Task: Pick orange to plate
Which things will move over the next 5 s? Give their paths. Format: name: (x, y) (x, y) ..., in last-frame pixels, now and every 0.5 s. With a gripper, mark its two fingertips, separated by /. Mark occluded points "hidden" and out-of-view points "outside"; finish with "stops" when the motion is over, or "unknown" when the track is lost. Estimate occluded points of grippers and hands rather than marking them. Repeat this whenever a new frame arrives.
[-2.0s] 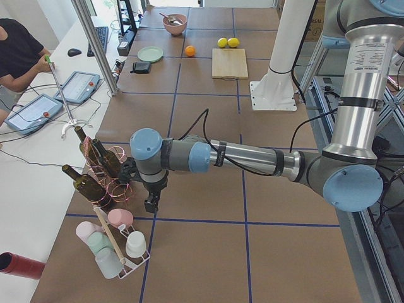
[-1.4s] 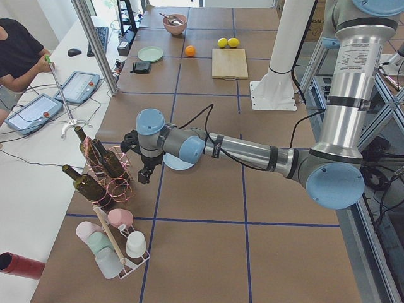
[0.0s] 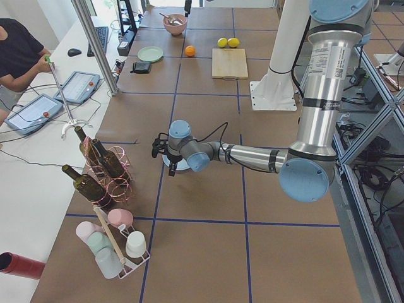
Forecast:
light blue plate: (180, 155) (180, 155) (180, 155) (178, 152) (175, 148) (175, 137) (178, 116) (182, 96) (184, 89) (186, 90) (188, 91)
reacher stick with green handle: (62, 97) (68, 91) (74, 86) (76, 84) stops
robot's left gripper: (171, 175)/(174, 161) (175, 176)/(177, 166) (176, 176)/(178, 168) (177, 172)/(177, 169) (177, 167)/(177, 167) (165, 147)/(165, 146) (168, 113)/(167, 113) (185, 98)/(185, 97) (190, 99)/(190, 98) (190, 104)/(189, 99) (180, 103)/(179, 90)
robot's right gripper: (186, 18)/(188, 15) (186, 18)/(188, 15) (186, 18)/(188, 15) (186, 18)/(188, 15) (186, 18)/(188, 15) (186, 18)/(188, 15) (185, 21)/(187, 18) (182, 28)/(184, 24) (182, 31)/(184, 27) (182, 32)/(184, 28) (185, 39)/(186, 33)

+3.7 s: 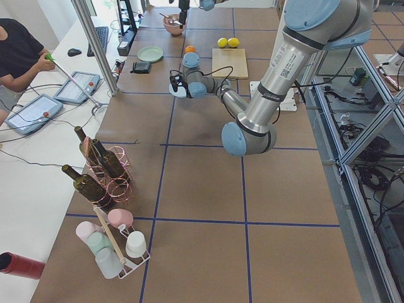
orange: (190, 51) (190, 51) (190, 51) (190, 51) (190, 51) (190, 51) (190, 51) (190, 51) (190, 52) (190, 60) (190, 67)
robot's left gripper: (188, 97)/(187, 97) (192, 101)/(191, 98) (187, 104)/(186, 98) (177, 102)/(177, 88) (171, 103)/(171, 89) (170, 104)/(170, 89) (170, 104)/(170, 89) (170, 104)/(170, 89) (168, 104)/(168, 89) (161, 110)/(163, 95) (147, 125)/(154, 111)
robot's right gripper: (181, 29)/(184, 25) (182, 31)/(184, 27) (182, 33)/(185, 29) (186, 43)/(188, 37) (190, 50)/(190, 44) (189, 53)/(190, 46) (190, 54)/(190, 47) (190, 54)/(191, 47) (190, 54)/(191, 48) (188, 51)/(189, 47) (188, 64)/(190, 59)

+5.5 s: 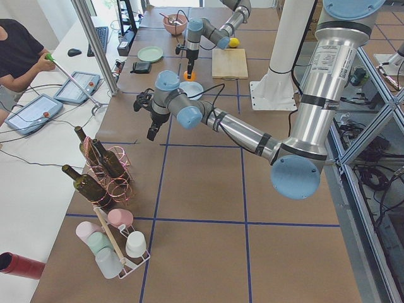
orange: (189, 76) (188, 83) (187, 88) stops
robot's left gripper: (151, 140)/(159, 125) (152, 145)/(161, 131) (152, 146)/(161, 131) (152, 146)/(161, 132) (152, 160)/(163, 146) (154, 185)/(166, 169) (166, 207)/(175, 185) (170, 215)/(178, 193) (174, 220)/(181, 197) (184, 226)/(189, 202) (189, 228)/(194, 204)
robot's right gripper: (189, 79)/(191, 74) (188, 86)/(189, 81) (186, 89)/(188, 83) (183, 80)/(185, 73) (181, 51)/(183, 44) (183, 27)/(182, 20) (192, 12)/(189, 6) (198, 5)/(195, 0) (200, 5)/(199, 1) stops

